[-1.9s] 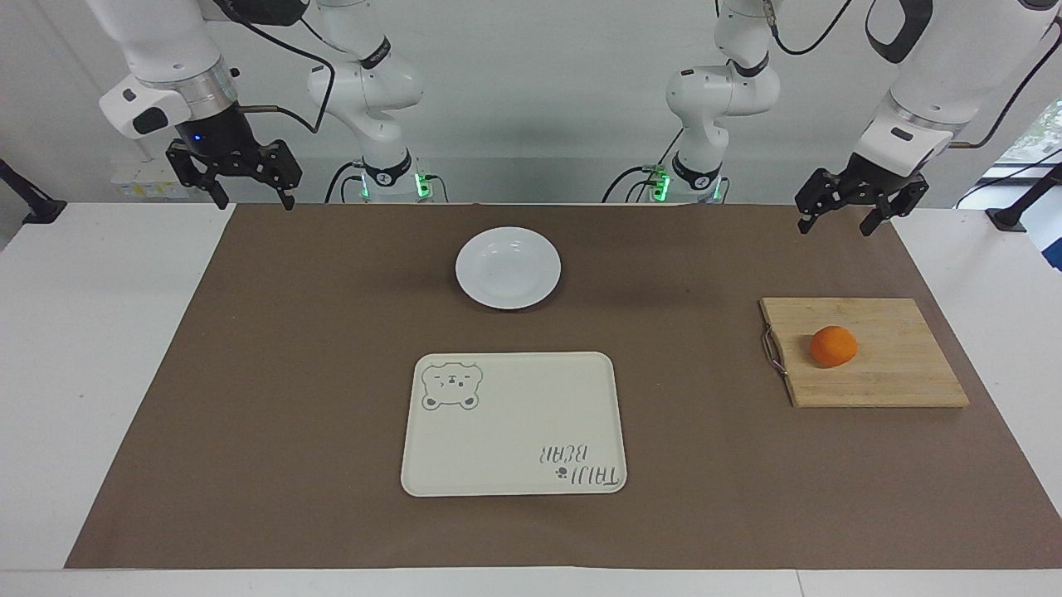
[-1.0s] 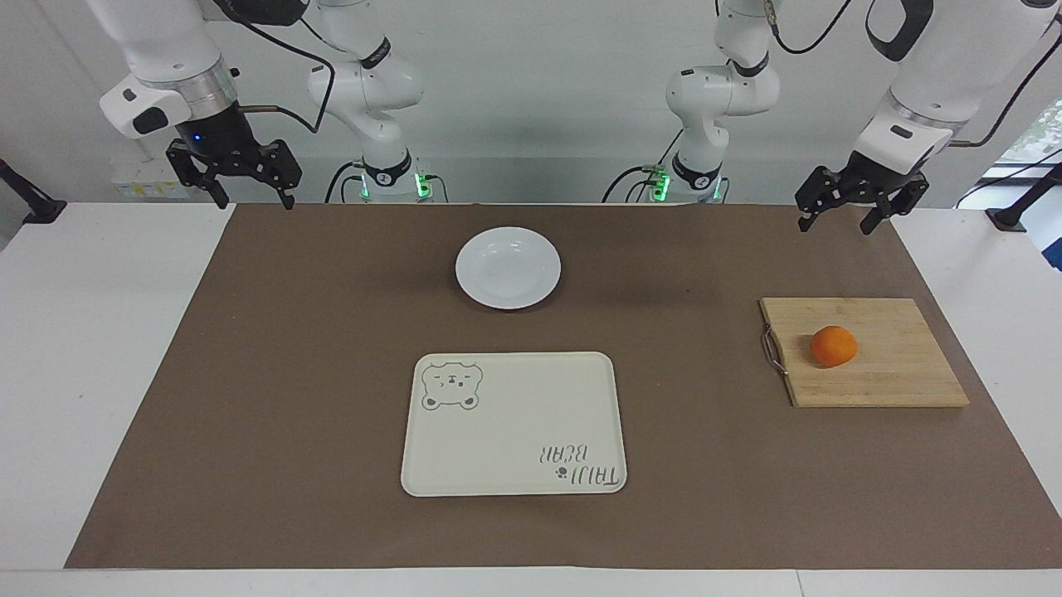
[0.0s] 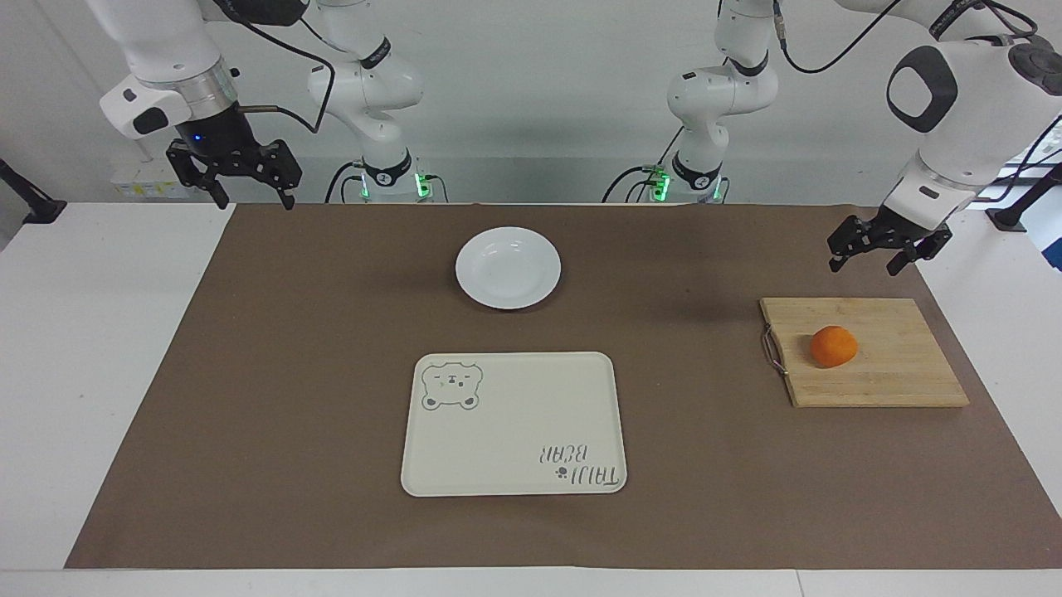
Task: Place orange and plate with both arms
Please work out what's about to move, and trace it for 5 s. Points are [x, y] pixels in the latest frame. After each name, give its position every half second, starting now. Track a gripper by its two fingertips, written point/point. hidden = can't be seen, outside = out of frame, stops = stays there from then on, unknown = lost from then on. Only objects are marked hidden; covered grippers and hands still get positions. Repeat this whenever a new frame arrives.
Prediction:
orange: [833, 347] [833, 347] [833, 347] [833, 347] [836, 347] [843, 347] [862, 338] [860, 316] [825, 289] [784, 265] [721, 243]
robot's left gripper: [838, 267]/[892, 270] [832, 299]/[883, 301] [826, 331]/[874, 332] [816, 346]/[862, 347] [813, 350]/[857, 352] [820, 356]/[856, 358] [839, 344]/[876, 345] [830, 322]/[868, 320] [799, 292]/[840, 292] [770, 267]/[812, 267] [693, 249]/[737, 249]

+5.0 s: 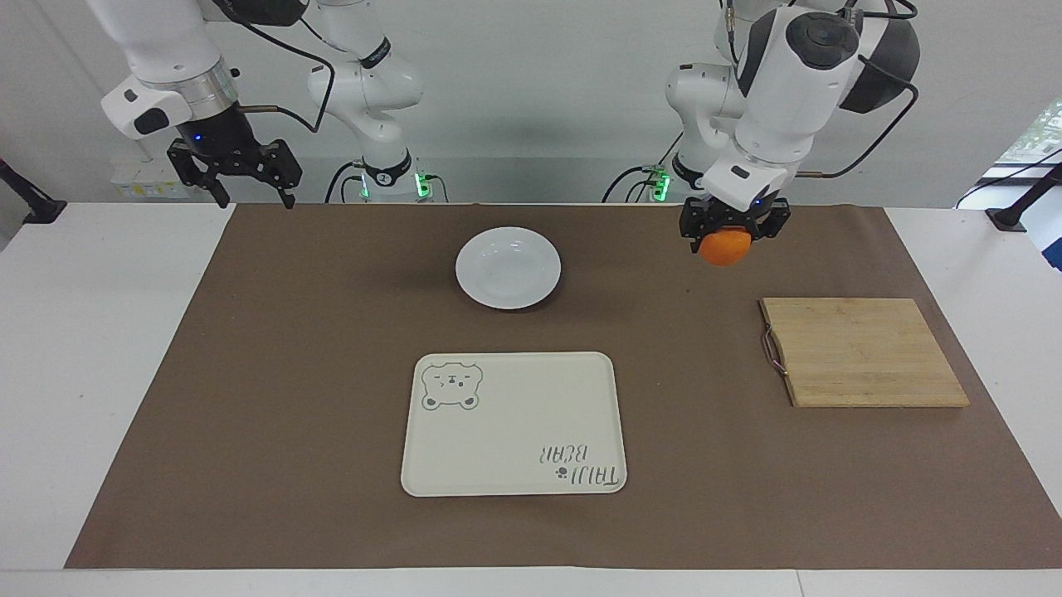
orange: [724, 244] [685, 234] [629, 246] [574, 261] [540, 257] [517, 258] [511, 265] stops
robot's left gripper: [698, 251]/[741, 250] [659, 239]/[701, 241] [599, 247]/[638, 252] [552, 264]/[588, 270] [514, 260]/[547, 265] [492, 271]/[522, 272] [492, 272]/[532, 273] [534, 278]/[578, 275] [626, 299]/[674, 299] [733, 303]/[784, 304] [789, 270]/[845, 271]
robot's right gripper: [227, 203]/[288, 204] [227, 203]/[288, 204] [227, 203]/[288, 204] [227, 202]/[288, 204] [227, 202]/[288, 203] [227, 202]/[288, 203] [228, 202]/[288, 204] [235, 201]/[294, 201] [273, 202]/[328, 188] [372, 242]/[414, 220] [424, 275]/[458, 250]

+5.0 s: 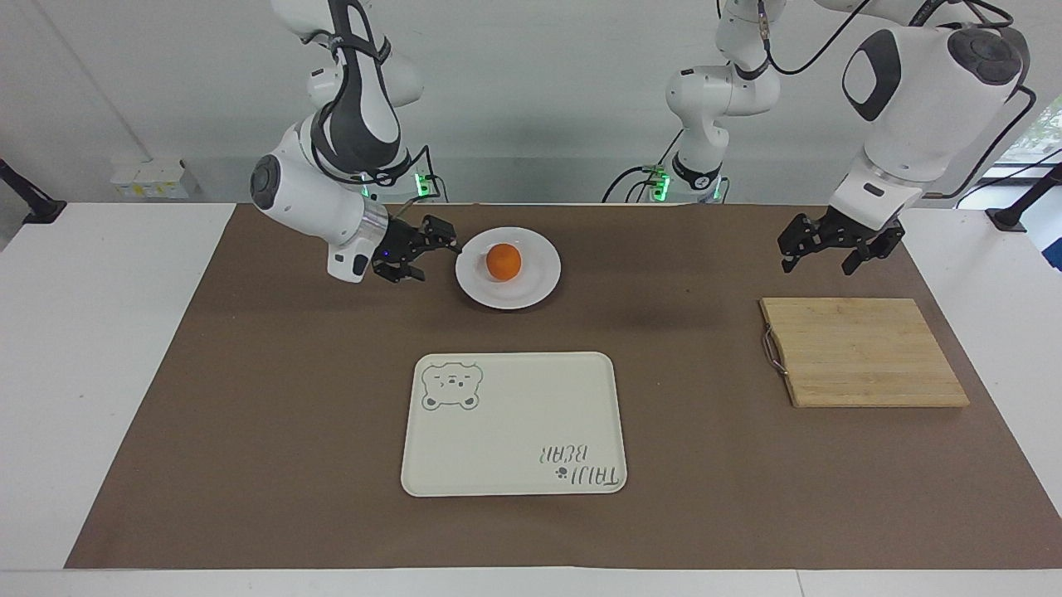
orange: [504, 262] [504, 262] [504, 262] [504, 262] [511, 261] [516, 269] [516, 286] [529, 315] [529, 366] [530, 400] [529, 411]
white plate: [508, 267] [508, 267] [508, 267] [508, 267] [515, 267] [517, 276] [519, 293] [531, 323] [530, 375] [530, 413] [530, 425]
robot's left gripper: [791, 267]/[847, 268] [794, 257]/[851, 258] [801, 257]/[858, 258] [801, 257]/[858, 258] [807, 247]/[865, 248] stops
robot's right gripper: [425, 277]/[458, 252] [450, 289]/[475, 262] [458, 292]/[483, 266] [468, 286]/[482, 272] [478, 280]/[480, 278] [479, 288]/[481, 286] [478, 304]/[480, 302] [487, 330]/[489, 329] [482, 371]/[484, 370] [481, 412]/[483, 411] [484, 415]/[486, 414]

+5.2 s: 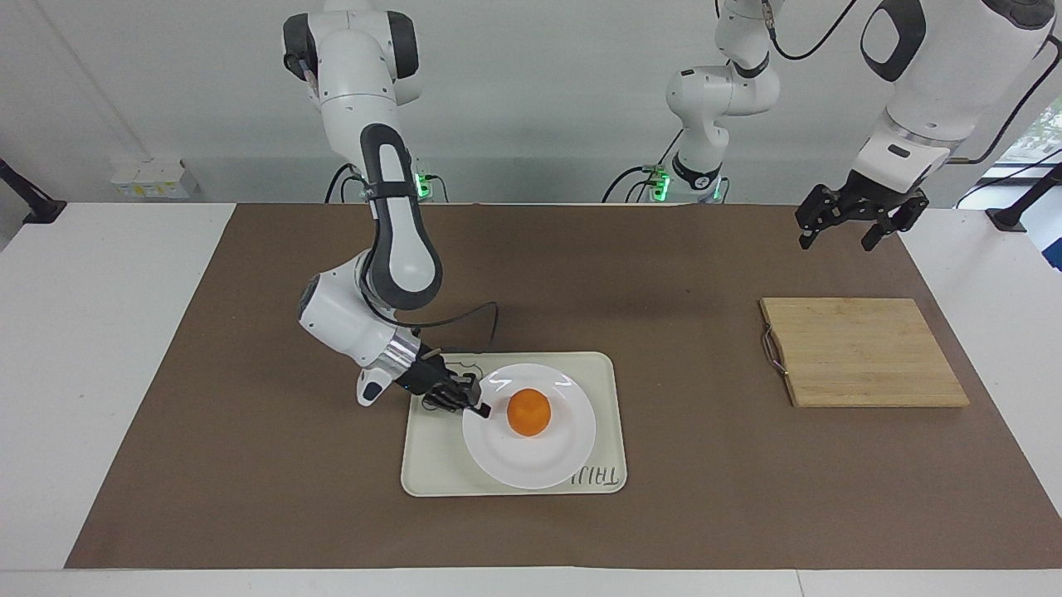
robot's right gripper: [483, 414]/[485, 413] [475, 410]/[480, 409] [434, 402]/[467, 391] [372, 355]/[422, 341] [307, 291]/[361, 281] [251, 247]/[305, 242] [230, 192]/[289, 189] [235, 175]/[294, 173] stops

